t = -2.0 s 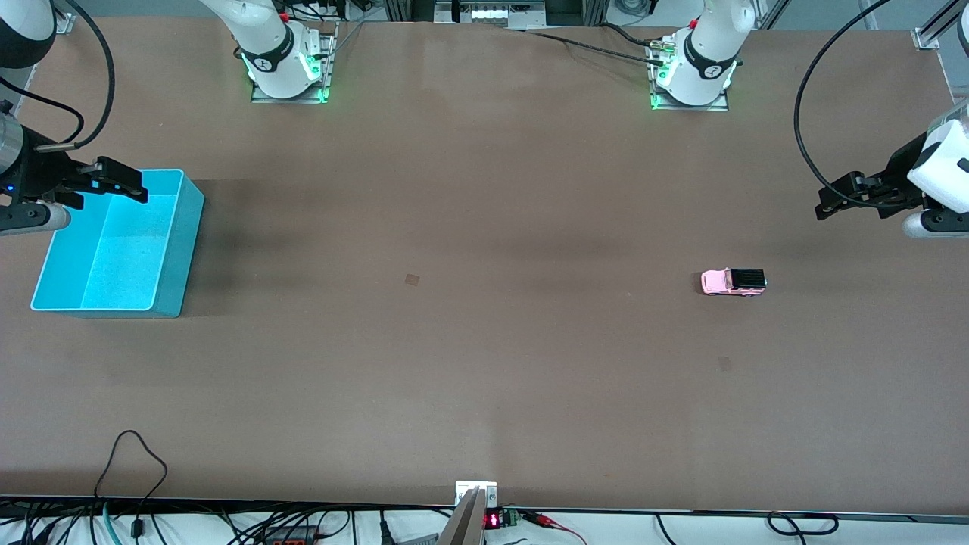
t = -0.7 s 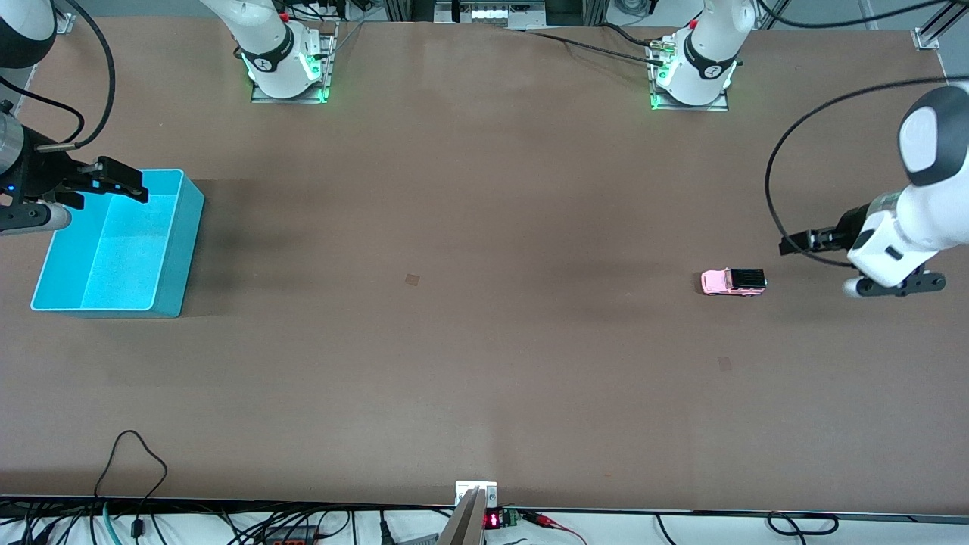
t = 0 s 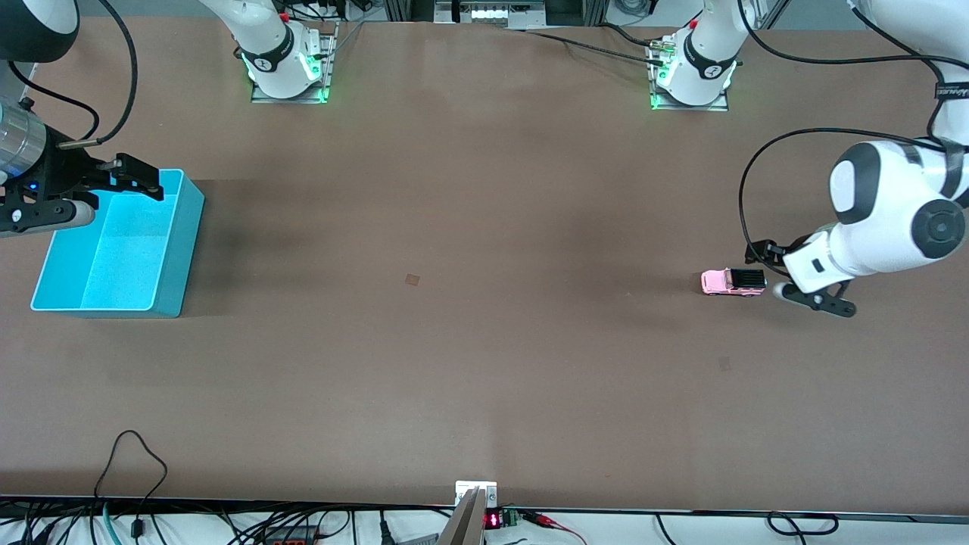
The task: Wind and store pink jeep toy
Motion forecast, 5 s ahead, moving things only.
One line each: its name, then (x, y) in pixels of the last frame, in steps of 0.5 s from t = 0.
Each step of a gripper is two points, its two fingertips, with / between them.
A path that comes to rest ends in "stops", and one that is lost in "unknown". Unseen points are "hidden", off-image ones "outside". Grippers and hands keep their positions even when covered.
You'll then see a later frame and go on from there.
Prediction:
robot's left gripper: (749, 259)/(791, 272) (752, 265)/(782, 297) (751, 264)/(767, 302) (749, 266)/(758, 305) (747, 265)/(755, 303) (741, 267)/(748, 301) (740, 274)/(742, 295) (730, 267)/(731, 288) (728, 263)/(729, 284) (729, 263)/(730, 284) (736, 263)/(738, 284)

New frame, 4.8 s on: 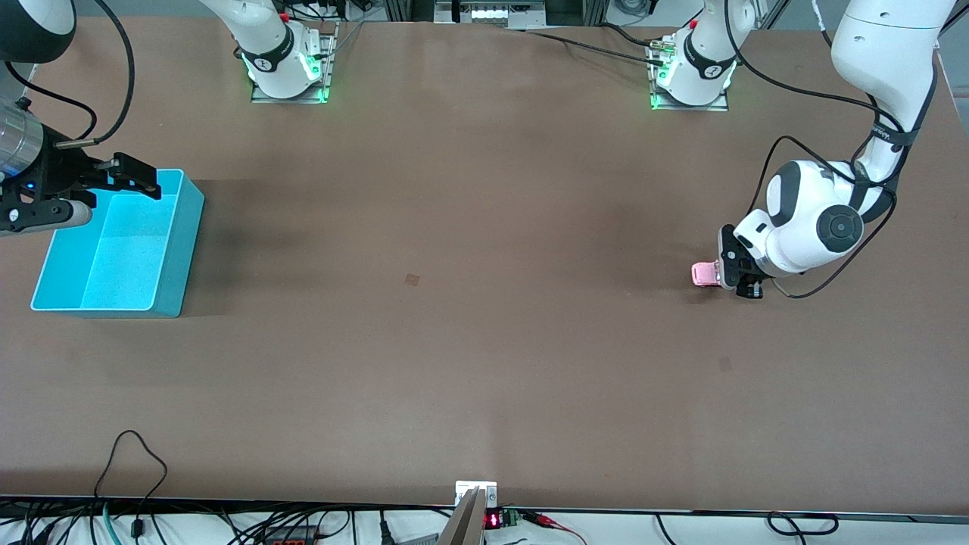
pink toy jeep: (724, 274) (749, 273) (775, 272) (788, 271) (792, 270) (796, 269) (764, 272) (701, 276) (638, 280) (573, 283) (509, 286)
robot's left gripper: (730, 263)/(731, 284) (750, 263)/(753, 283) (779, 261)/(783, 282) (794, 260)/(798, 280) (806, 259)/(810, 279) (797, 256)/(801, 285) (812, 243)/(813, 286) (783, 243)/(781, 286) (766, 244)/(762, 287) (750, 244)/(743, 286) (738, 247)/(732, 289)

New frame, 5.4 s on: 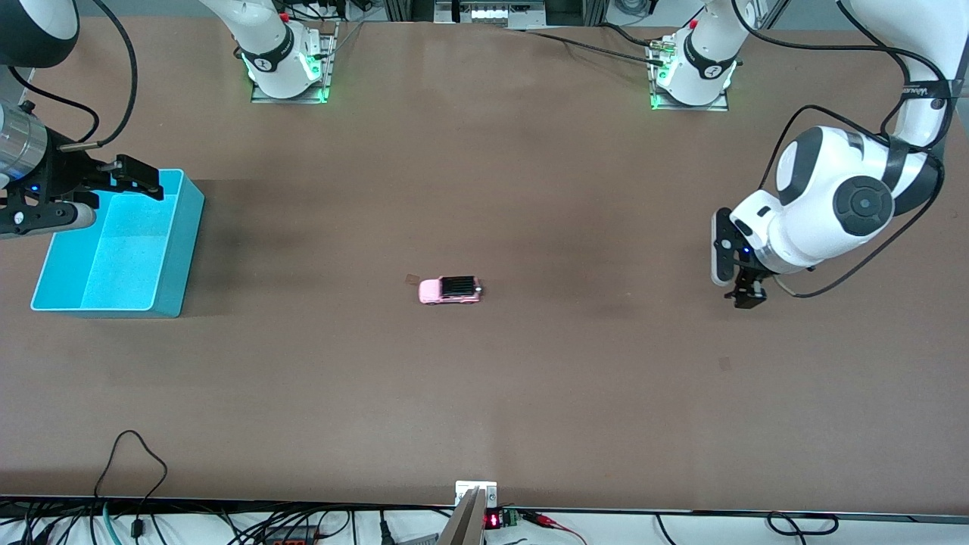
pink toy jeep: (451, 289) (415, 291) (401, 291) (401, 291) (401, 291) (401, 291) (401, 291) (400, 293) (376, 297) (296, 289) (166, 262)
robot's left gripper: (728, 250)/(729, 294) (741, 262)/(766, 302) (759, 282)/(805, 303) (799, 298)/(849, 301) (823, 265)/(878, 259) (821, 254)/(876, 249) (817, 244)/(872, 239) (824, 238)/(880, 233) (826, 228)/(884, 225) stops
robot's right gripper: (99, 202)/(158, 194) (103, 203)/(161, 194) (170, 199)/(220, 175) (322, 230)/(342, 187) (370, 270)/(375, 230) (392, 295)/(395, 256) (399, 309)/(400, 271) (404, 304)/(404, 281) (393, 311)/(395, 290) (285, 294)/(301, 275) (129, 256)/(155, 245)

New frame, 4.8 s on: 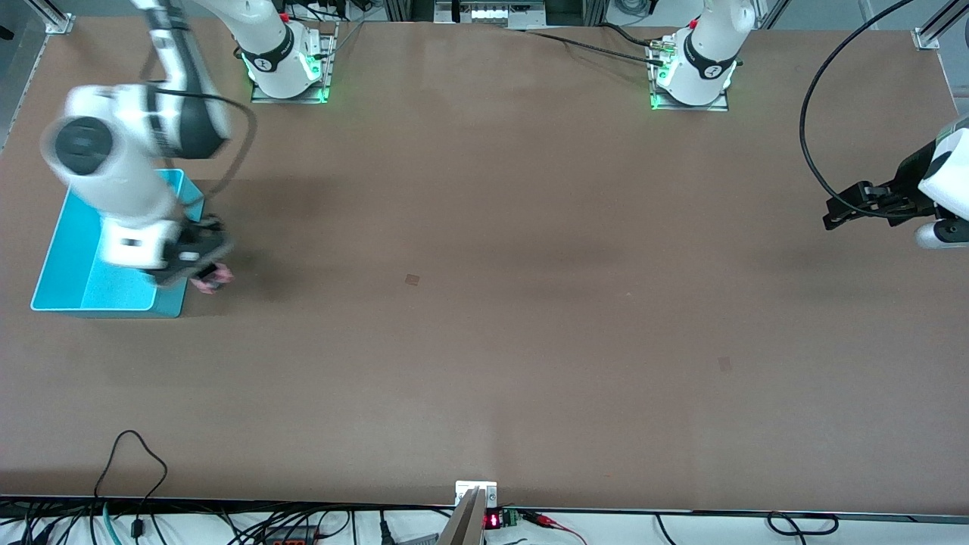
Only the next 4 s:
pink toy jeep: (203, 272) (111, 245) (127, 236) (136, 239) stops
robot's right gripper: (183, 271)/(206, 256) (96, 243)/(123, 237) (111, 241)/(134, 240) (125, 242)/(147, 241) (126, 244)/(149, 243) (112, 248)/(153, 245) (87, 243)/(132, 233) (104, 217)/(159, 204) (75, 175)/(137, 164)

